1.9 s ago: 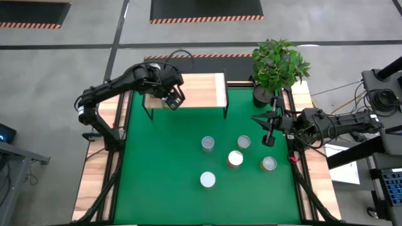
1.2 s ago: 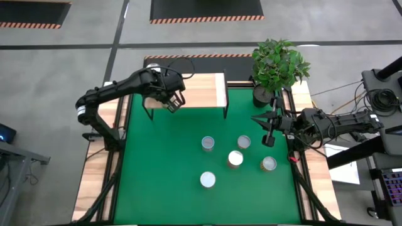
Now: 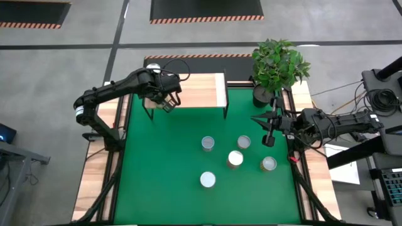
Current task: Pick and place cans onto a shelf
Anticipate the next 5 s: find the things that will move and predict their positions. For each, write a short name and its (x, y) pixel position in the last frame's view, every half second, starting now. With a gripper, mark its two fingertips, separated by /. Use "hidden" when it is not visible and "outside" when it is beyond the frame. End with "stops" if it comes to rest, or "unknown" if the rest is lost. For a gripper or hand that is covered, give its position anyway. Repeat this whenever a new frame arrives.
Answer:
robot's left gripper: (159, 95)/(159, 95) (159, 93)/(159, 93) (158, 92)/(158, 93) (160, 86)/(163, 88) (172, 94)/(172, 94) (167, 94)/(167, 94) (165, 94)/(166, 94) (190, 96)/(190, 96) (183, 103)/(183, 103) (174, 100)/(174, 100) (162, 100)/(162, 100)

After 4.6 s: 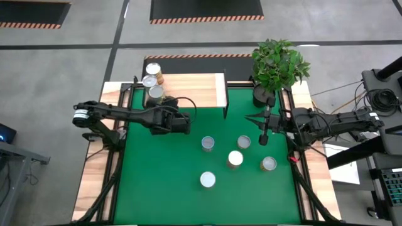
robot's left gripper: (171, 99)/(171, 99) (162, 101)/(162, 101) (164, 95)/(164, 95) (161, 97)/(161, 97) (157, 98)/(157, 98) (157, 100)/(157, 100) (158, 102)/(158, 102) (164, 98)/(164, 98) (163, 97)/(163, 97) (161, 94)/(161, 94) (161, 93)/(161, 93)

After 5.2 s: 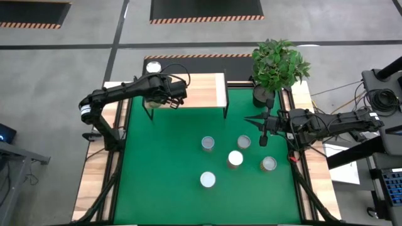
robot's left gripper: (160, 95)/(160, 95) (159, 95)/(159, 95) (158, 97)/(158, 97) (158, 96)/(158, 96) (161, 77)/(161, 77) (171, 70)/(171, 70) (166, 69)/(166, 69) (160, 68)/(160, 68) (161, 68)/(161, 68) (192, 103)/(192, 103) (183, 140)/(183, 140)
robot's right gripper: (244, 119)/(244, 118) (244, 119)/(244, 118) (244, 119)/(244, 118) (244, 119)/(244, 118) (244, 119)/(244, 118) (244, 118)/(244, 118) (244, 118)/(244, 117) (244, 118)/(244, 117) (244, 118)/(244, 117) (244, 118)/(244, 118) (232, 146)/(232, 146)

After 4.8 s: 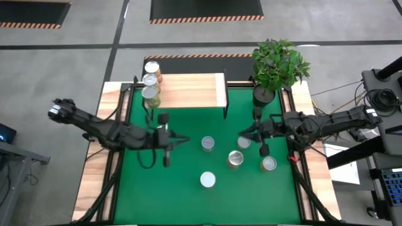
red and orange can: (235, 159) (235, 159) (235, 159) (235, 159) (228, 161) (224, 161) (222, 159) (221, 155) (220, 154) (221, 157) (220, 160)
robot's left gripper: (190, 137)/(190, 137) (171, 128)/(171, 128) (165, 125)/(165, 125) stops
robot's right gripper: (238, 136)/(238, 135) (241, 150)/(241, 150) (247, 162)/(247, 160) (242, 170)/(244, 159) (231, 171)/(233, 159) (222, 172)/(226, 159) (221, 166)/(225, 155) (221, 164)/(225, 154) (222, 162)/(226, 153) (222, 166)/(224, 157) (220, 168)/(223, 154)

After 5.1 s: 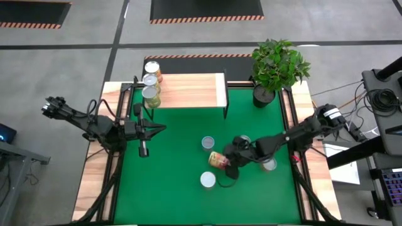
red and orange can: (219, 161) (214, 163) (212, 164) (216, 138) (223, 145) (222, 146) (221, 148) (220, 149) (211, 143) (202, 137) (199, 135)
robot's left gripper: (166, 126)/(166, 126) (167, 127)/(167, 127) (167, 127)/(167, 127) (172, 132)/(172, 132) (188, 142)/(188, 152) (203, 134)/(205, 154) (217, 137)/(218, 157) (222, 139)/(222, 156) (214, 134)/(215, 150) (199, 127)/(201, 142) (199, 126)/(202, 142)
robot's right gripper: (221, 167)/(225, 153) (218, 173)/(220, 161) (216, 173)/(218, 162) (216, 146)/(221, 133) (218, 150)/(222, 135) (217, 151)/(221, 135) (217, 153)/(220, 137) (216, 154)/(219, 138) (219, 149)/(224, 131) (212, 146)/(217, 128) (199, 142)/(204, 124)

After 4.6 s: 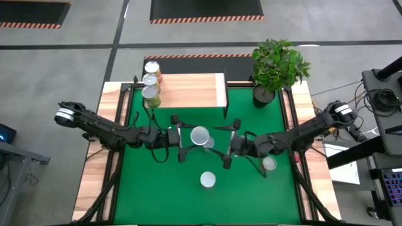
red and orange can: (200, 136) (199, 135) (199, 135) (199, 133) (196, 124) (188, 109) (182, 97) (179, 95) stops
robot's left gripper: (199, 127)/(201, 142) (199, 126)/(202, 141) (199, 125)/(202, 142) (198, 123)/(201, 144) (177, 116)/(180, 138) (160, 108)/(165, 130) (153, 105)/(157, 127) stops
robot's right gripper: (208, 146)/(212, 127) (198, 142)/(203, 124) (197, 139)/(201, 125) (197, 139)/(201, 125) (196, 127)/(201, 113) (180, 111)/(186, 99) (176, 97)/(182, 87) (175, 96)/(181, 86) (175, 97)/(183, 86) (179, 96)/(188, 84) (185, 90)/(188, 84)

